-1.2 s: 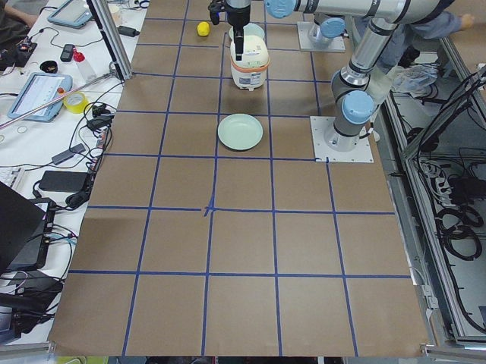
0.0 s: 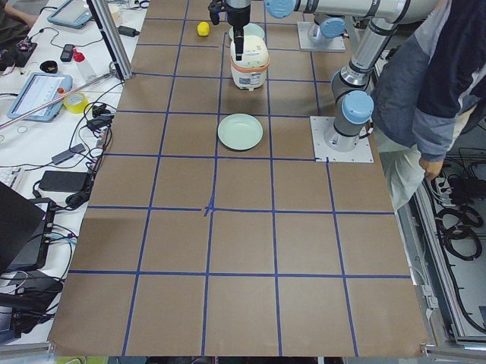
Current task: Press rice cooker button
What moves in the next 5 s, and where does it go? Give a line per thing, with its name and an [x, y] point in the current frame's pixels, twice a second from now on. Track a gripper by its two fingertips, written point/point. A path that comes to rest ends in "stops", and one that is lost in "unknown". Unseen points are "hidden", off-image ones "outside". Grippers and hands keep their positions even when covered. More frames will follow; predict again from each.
right gripper: outside outside outside outside [246, 21]/[246, 20] [247, 32]/[247, 30] [248, 37]/[248, 35] [248, 33]/[248, 32] [247, 26]/[247, 24] [246, 20]/[246, 19] outside

